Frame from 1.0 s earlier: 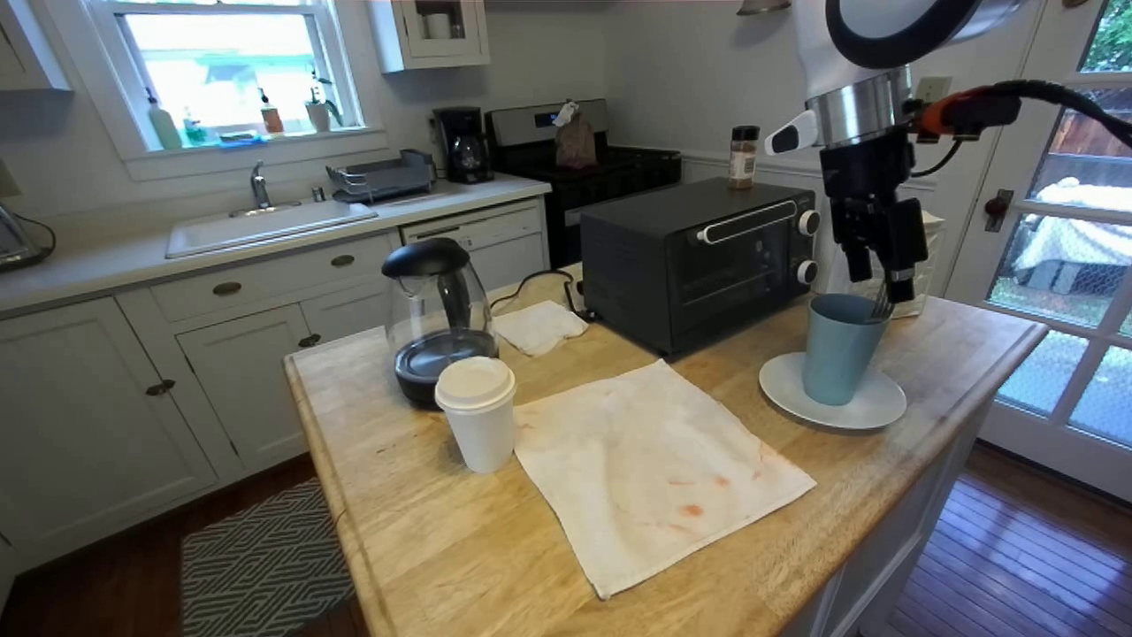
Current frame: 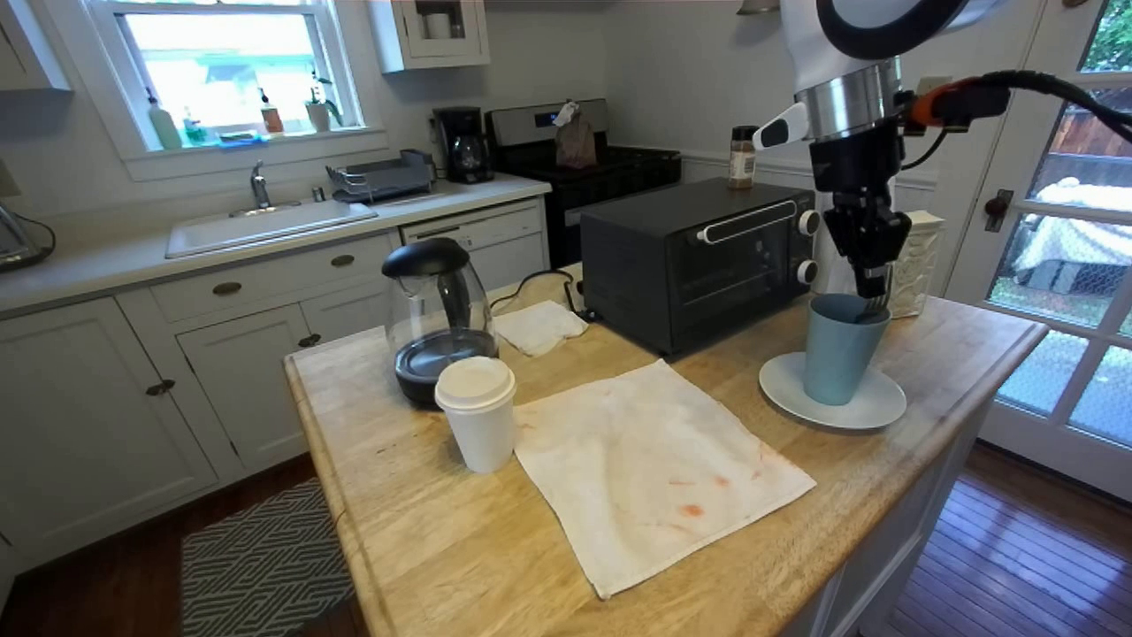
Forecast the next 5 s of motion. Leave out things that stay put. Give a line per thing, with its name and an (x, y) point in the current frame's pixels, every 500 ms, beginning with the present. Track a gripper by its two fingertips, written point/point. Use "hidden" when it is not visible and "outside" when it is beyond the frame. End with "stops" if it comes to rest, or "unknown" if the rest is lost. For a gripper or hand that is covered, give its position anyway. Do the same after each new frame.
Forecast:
metal fork: (860, 334) (864, 313) (869, 292) (872, 271) (871, 249) (878, 230) (889, 210) (873, 195) (841, 187) (820, 198) (801, 232)
gripper: (871, 293)/(875, 295) (874, 289)/(875, 289) (879, 272)/(880, 273) (884, 239)/(885, 239) (886, 211)/(887, 211) (892, 191)/(893, 192) (912, 166)/(913, 166) (890, 151)/(890, 151) (842, 150)/(842, 151) (821, 169)/(820, 170) (792, 214)/(792, 215)

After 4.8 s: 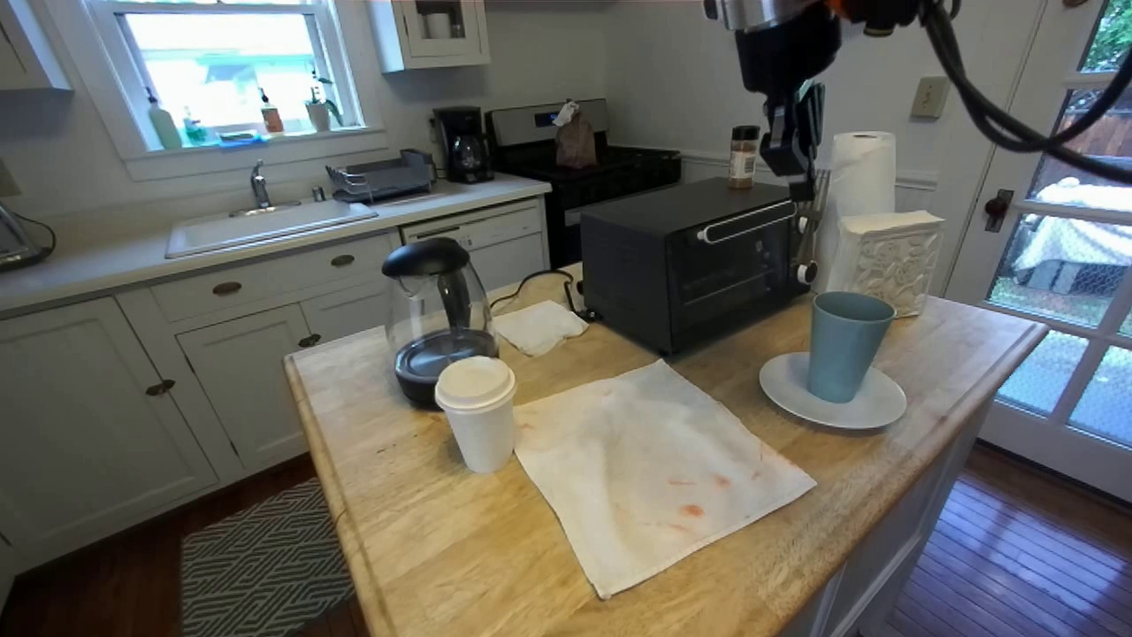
metal fork: (808, 221) (790, 248) (782, 273) (762, 296) hidden hidden hidden (738, 363) stops
gripper: (805, 196)/(804, 197) (778, 236)/(777, 237) (768, 274)/(767, 275) (747, 303)/(746, 304) (738, 325)/(737, 326) (719, 341)/(718, 342) (713, 351)/(712, 352) (723, 348)/(706, 375) (725, 335)/(695, 376) (753, 290)/(706, 335) (799, 225)/(746, 267)

